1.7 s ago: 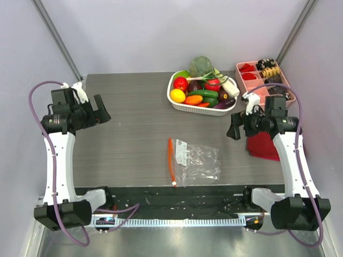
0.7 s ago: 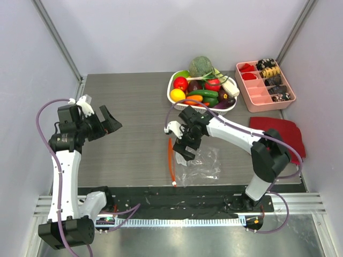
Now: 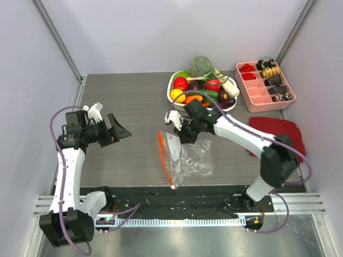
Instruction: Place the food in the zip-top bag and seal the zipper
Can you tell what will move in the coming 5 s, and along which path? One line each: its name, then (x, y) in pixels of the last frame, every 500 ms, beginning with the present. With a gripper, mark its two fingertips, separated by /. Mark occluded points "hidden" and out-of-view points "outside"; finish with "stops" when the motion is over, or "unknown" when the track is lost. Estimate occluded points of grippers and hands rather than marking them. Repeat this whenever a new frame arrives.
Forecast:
clear zip-top bag with orange zipper: (185, 157) (171, 145) (160, 137) (149, 132) (129, 128) (121, 127) (122, 129) (132, 132) (142, 134) (142, 132) (149, 131)
robot's left gripper: (119, 139)/(130, 133) (131, 137)/(137, 137) (131, 135)/(137, 137) (137, 134)/(137, 134) (120, 131)/(120, 131) (115, 129)/(116, 129) (110, 131)/(110, 131) (114, 136)/(115, 136) (121, 130)/(127, 130) (119, 125)/(119, 125) (136, 133)/(137, 133)
robot's right gripper: (182, 142)/(182, 142) (168, 127)/(168, 127) (163, 124)/(163, 124) (156, 121)/(157, 119) (152, 108)/(161, 103) (120, 129)/(129, 127) (131, 125)/(131, 125) (158, 132)/(158, 132) (161, 133)/(161, 133) (166, 127)/(166, 127) (167, 130)/(170, 130)

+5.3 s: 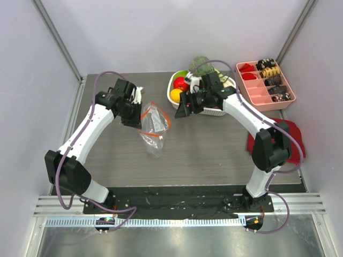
robot's left gripper: (141, 128)/(141, 128) (146, 128)/(146, 128) stops
robot's right gripper: (175, 117)/(184, 114) (204, 87)/(217, 79) (212, 81)/(222, 72) (209, 77)/(217, 67) (200, 79)/(206, 70) (201, 83)/(205, 74) (204, 81)/(205, 78) (204, 80)/(205, 78) (203, 84)/(206, 78) (206, 81)/(206, 80) (205, 79)/(205, 78)

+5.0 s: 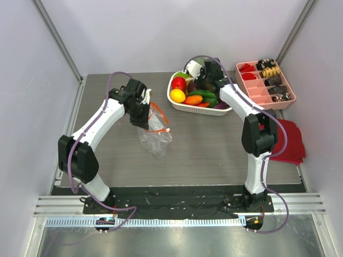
clear zip-top bag with orange zipper: (155, 130) (155, 130) (155, 130) (155, 130) (156, 127) (158, 119) (163, 122) (165, 122) (163, 124) stops
green onion: (206, 78) (202, 73) (198, 68) (193, 62) (188, 60) (185, 67) (176, 62) (151, 94) (150, 111) (153, 115) (154, 116)
robot's left gripper: (148, 128)/(148, 128) (148, 128)/(149, 128) (149, 127)/(149, 127) (149, 127)/(149, 127) (147, 127)/(148, 127) (147, 122)/(147, 122) (152, 120)/(152, 120) (152, 118)/(152, 118) (152, 118)/(153, 118) (153, 121)/(153, 120) (154, 121)/(154, 121)
robot's right gripper: (205, 79)/(205, 78) (207, 75)/(207, 75) (206, 70)/(206, 70) (202, 66)/(203, 66) (203, 54)/(203, 54) (200, 68)/(200, 68) (185, 67)/(185, 67) (165, 95)/(165, 95) (161, 120)/(161, 120) (160, 127)/(160, 127) (159, 130)/(159, 130)

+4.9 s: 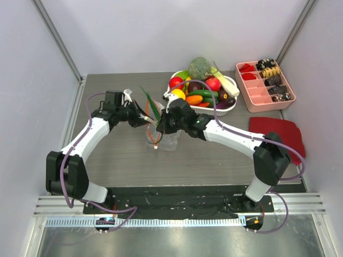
clear zip-top bag with orange zipper: (162, 126) (161, 121) (160, 116) (160, 115) (160, 121) (160, 127) (160, 127) (159, 127) (160, 127) (162, 129) (161, 131)
green onion: (153, 117) (157, 113) (160, 110) (163, 110) (162, 117) (162, 123) (161, 124) (159, 124) (159, 124) (161, 123) (162, 127)
robot's left gripper: (153, 121)/(153, 120) (156, 122)/(156, 122) (162, 123)/(162, 123) (165, 125)/(165, 125) (162, 120)/(162, 120) (162, 121)/(162, 121) (149, 117)/(150, 117) (144, 129)/(144, 129) (148, 128)/(148, 128) (155, 123)/(155, 123) (159, 122)/(160, 121)
robot's right gripper: (158, 129)/(158, 129) (164, 124)/(164, 124) (167, 115)/(167, 115) (167, 111)/(169, 111) (166, 113)/(179, 107) (174, 123)/(184, 121) (174, 117)/(174, 117) (166, 120)/(166, 120) (176, 115)/(181, 113) (170, 115)/(173, 112) (157, 126)/(160, 123)

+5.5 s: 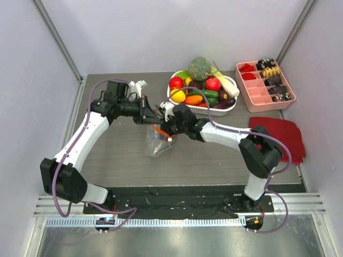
clear zip-top bag with orange zipper: (160, 133) (168, 136) (175, 138) (173, 136) (169, 133) (169, 132) (167, 131) stops
green onion: (162, 132) (168, 133) (174, 134) (174, 133) (169, 129) (169, 128) (168, 127) stops
green melon with stem: (200, 69) (200, 69) (200, 69) (200, 69) (200, 69) (200, 69) (200, 69) (200, 69) (202, 68) (199, 51) (175, 76)
robot's left gripper: (161, 122)/(161, 122) (160, 123)/(160, 123) (160, 122)/(160, 122) (163, 131)/(163, 131) (159, 129)/(159, 129) (159, 129)/(159, 129) (158, 128)/(158, 128) (157, 127)/(157, 127) stops
robot's right gripper: (158, 137)/(160, 136) (160, 143)/(168, 132) (167, 134)/(174, 121) (165, 125)/(174, 113) (183, 86)/(197, 79) (217, 67)/(226, 69) (215, 72)/(220, 76) (213, 71)/(217, 75) (214, 63)/(214, 63) (212, 40)/(212, 40) (190, 57)/(190, 57)

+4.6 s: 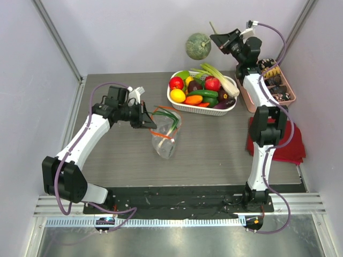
clear zip-top bag with orange zipper: (166, 132) (167, 130) (167, 132) (161, 136) (154, 140) (155, 137) (153, 136) (154, 136) (159, 131) (158, 136) (155, 137)
green onion: (167, 126) (166, 126) (163, 128) (156, 133) (152, 136) (152, 134) (151, 133) (152, 133) (157, 126) (158, 128) (154, 128)
green melon with stem: (198, 46) (173, 83) (172, 124) (167, 132) (161, 140) (161, 137) (160, 137) (160, 137) (162, 134) (160, 143) (157, 143)
robot's left gripper: (156, 127)/(156, 126) (157, 125)/(157, 125) (158, 125)/(158, 125) (159, 126)/(159, 125) (160, 125)/(160, 125) (158, 121)/(158, 121) (158, 121)/(159, 121) (158, 121)/(158, 121) (150, 120)/(151, 120) (143, 137)/(143, 137) (144, 129)/(145, 129)
robot's right gripper: (210, 37)/(210, 37) (183, 67)/(183, 67) (177, 110)/(178, 110) (160, 121)/(161, 121) (162, 133)/(166, 127) (173, 126)/(183, 118) (181, 135)/(189, 132) (176, 128)/(181, 127) (177, 127)/(177, 127) (171, 133)/(171, 133) (166, 129)/(166, 129)

